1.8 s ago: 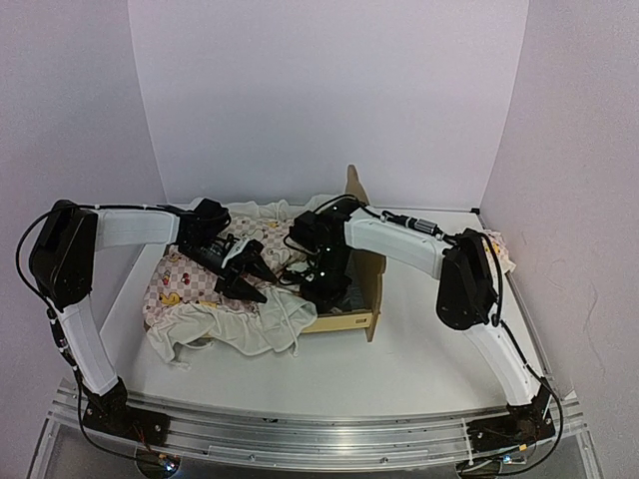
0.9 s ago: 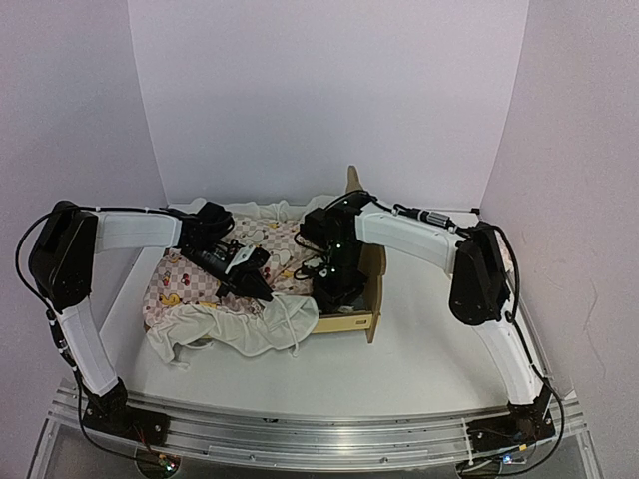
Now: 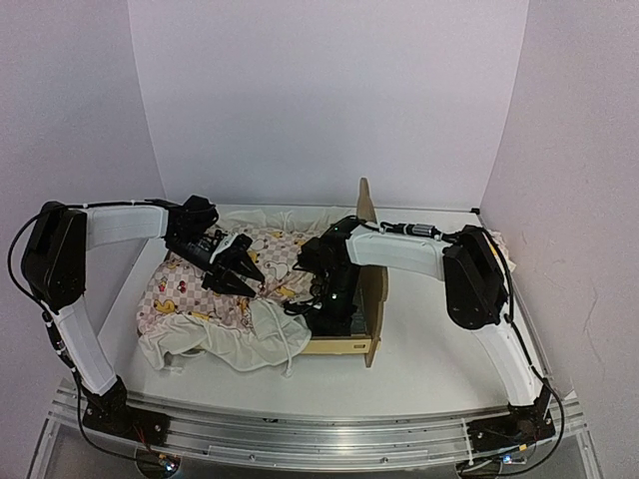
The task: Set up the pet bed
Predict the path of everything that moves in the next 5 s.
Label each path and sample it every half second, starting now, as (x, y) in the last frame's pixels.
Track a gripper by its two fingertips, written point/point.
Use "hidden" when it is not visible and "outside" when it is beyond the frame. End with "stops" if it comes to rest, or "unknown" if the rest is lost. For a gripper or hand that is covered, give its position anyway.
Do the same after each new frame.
wooden pet bed frame: (273, 281) (277, 285) (277, 285) (277, 285) (277, 285) (277, 284) (283, 274) (290, 261) (294, 255) stops
large pink checkered cushion with white ruffles: (236, 289) (239, 292) (240, 292) (240, 292) (240, 292) (240, 291) (246, 284) (257, 274) (262, 269) stops
robot's left gripper: (263, 278)/(255, 294) (265, 283)/(255, 300) (269, 289)/(260, 304) (273, 264)/(262, 283) (240, 243)/(242, 261) (216, 270)/(223, 286) (222, 276)/(228, 291) (244, 249)/(249, 266) (251, 236)/(252, 254) (252, 233)/(251, 255) (254, 246)/(253, 267)
robot's right gripper: (325, 352)/(326, 351) (322, 349)/(330, 340) (331, 301)/(341, 289) (351, 226)/(383, 214) (379, 230)/(403, 227) (373, 219)/(394, 217) (378, 240)/(385, 239) (371, 202)/(389, 201) (416, 204)/(447, 200) (353, 367)/(371, 347) (322, 351)/(345, 333)

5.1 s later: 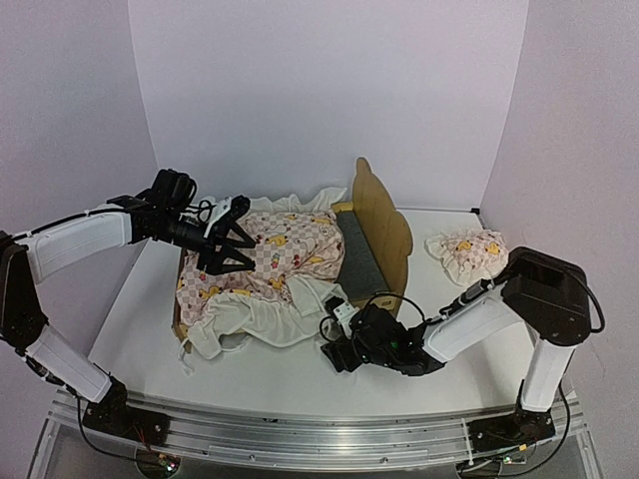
large pink checkered cushion with white ruffles: (261, 269) (260, 268) (261, 267) (263, 267) (265, 267) (270, 267) (276, 267) (282, 267) stops
robot's left gripper: (254, 245)/(254, 266) (254, 245)/(254, 266) (264, 273)/(260, 297) (255, 284)/(251, 308) (220, 279)/(218, 304) (198, 301)/(197, 316) (194, 311)/(194, 311) (197, 315)/(197, 315) (215, 232)/(215, 250) (216, 238)/(221, 254) (217, 252)/(220, 266)
robot's right gripper: (323, 347)/(348, 330) (331, 326)/(335, 323) (388, 332)/(388, 332) (438, 349)/(438, 348) (361, 290)/(385, 278) (335, 281)/(351, 278) (385, 272)/(385, 272) (396, 275)/(406, 270) (338, 188)/(361, 185) (329, 235)/(335, 234) (350, 209)/(350, 209)

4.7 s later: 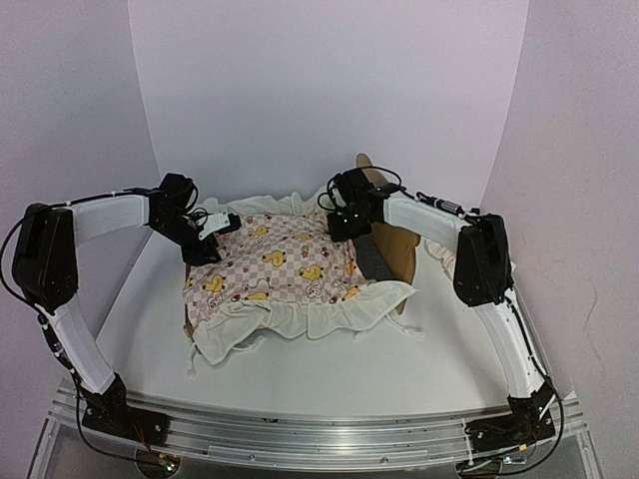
wooden pet bed frame: (301, 249) (301, 249) (301, 249) (301, 249) (298, 247) (293, 241) stops
large pink checkered cushion with white ruffles: (283, 267) (288, 268) (288, 268) (288, 268) (286, 264) (283, 256) stops
robot's left gripper: (216, 247)/(220, 262) (217, 252)/(220, 267) (211, 249)/(214, 265) (250, 227)/(251, 249) (263, 289)/(259, 311) (248, 302)/(245, 321) (247, 285)/(244, 307) (270, 280)/(267, 307) (302, 321)/(307, 338) (347, 343)/(356, 356) (361, 339)/(368, 346)
robot's right gripper: (339, 233)/(339, 233) (350, 212)/(360, 207) (336, 219)/(357, 208) (401, 272)/(424, 269) (397, 322)/(421, 321) (397, 295)/(397, 295) (395, 302)/(413, 302) (362, 337)/(382, 335) (366, 347)/(366, 347) (368, 351)/(368, 351) (376, 348)/(376, 348)

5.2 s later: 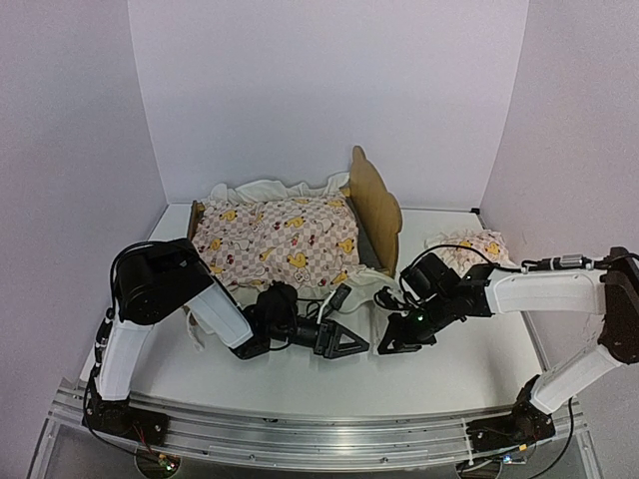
robot's left gripper: (361, 342)/(368, 346) (372, 336)/(379, 335) (376, 341)/(376, 341) (371, 337)/(380, 335) (378, 344)/(385, 340) (382, 343)/(382, 343) (372, 339)/(372, 339) (367, 332)/(367, 332) (363, 321)/(363, 321) (372, 329)/(372, 329) (376, 331)/(378, 336)
robot's right gripper: (380, 351)/(380, 351) (380, 353)/(380, 353) (384, 342)/(384, 342) (386, 349)/(386, 349) (383, 348)/(383, 348) (385, 350)/(389, 350) (401, 331)/(419, 323) (395, 319)/(399, 316) (407, 334)/(407, 334) (398, 345)/(398, 345) (393, 351)/(393, 351)

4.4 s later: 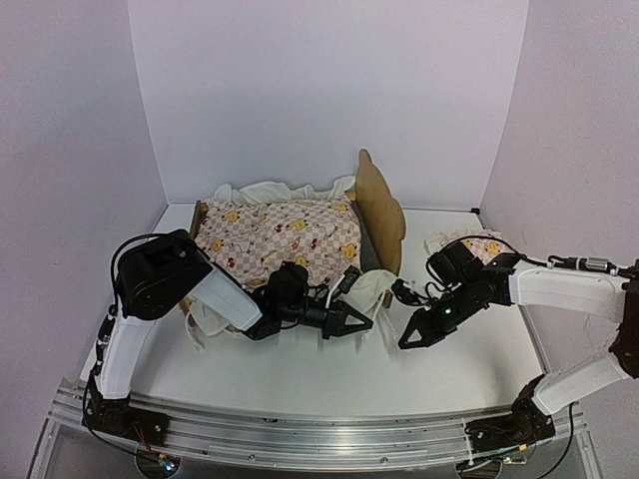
robot's left gripper: (371, 325)/(371, 325) (375, 334)/(376, 335) (358, 341)/(360, 358) (378, 317)/(377, 345) (386, 327)/(385, 336) (370, 334)/(370, 334) (365, 327)/(365, 327) (362, 327)/(362, 327) (349, 341)/(352, 360) (365, 331)/(363, 350) (370, 328)/(369, 339)
robot's right gripper: (401, 346)/(401, 346) (393, 350)/(393, 350) (392, 352)/(392, 352) (388, 343)/(388, 343) (382, 337)/(382, 337) (389, 339)/(406, 338) (369, 347)/(389, 343) (373, 345)/(373, 345) (376, 346)/(376, 346) (375, 342)/(375, 342) (373, 336)/(373, 336)

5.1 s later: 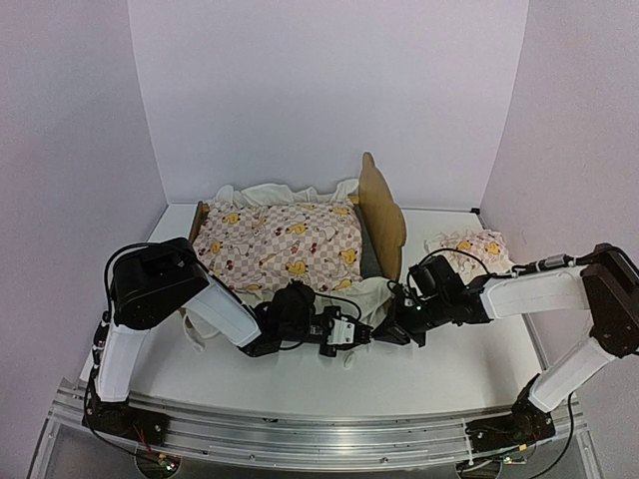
robot's left gripper: (370, 329)/(370, 340) (371, 335)/(371, 335) (368, 332)/(368, 332) (369, 321)/(369, 321) (369, 320)/(369, 320) (367, 313)/(370, 322) (369, 312)/(374, 318) (366, 310)/(374, 315) (368, 319)/(376, 326) (377, 304)/(381, 308) (378, 307)/(378, 307)
robot's right gripper: (373, 336)/(373, 336) (374, 333)/(377, 335) (383, 321)/(394, 318) (377, 327)/(384, 321) (372, 320)/(376, 317) (377, 321)/(377, 321) (381, 325)/(381, 325) (381, 331)/(381, 331) (381, 334)/(381, 334) (378, 332)/(378, 332) (383, 328)/(383, 328)

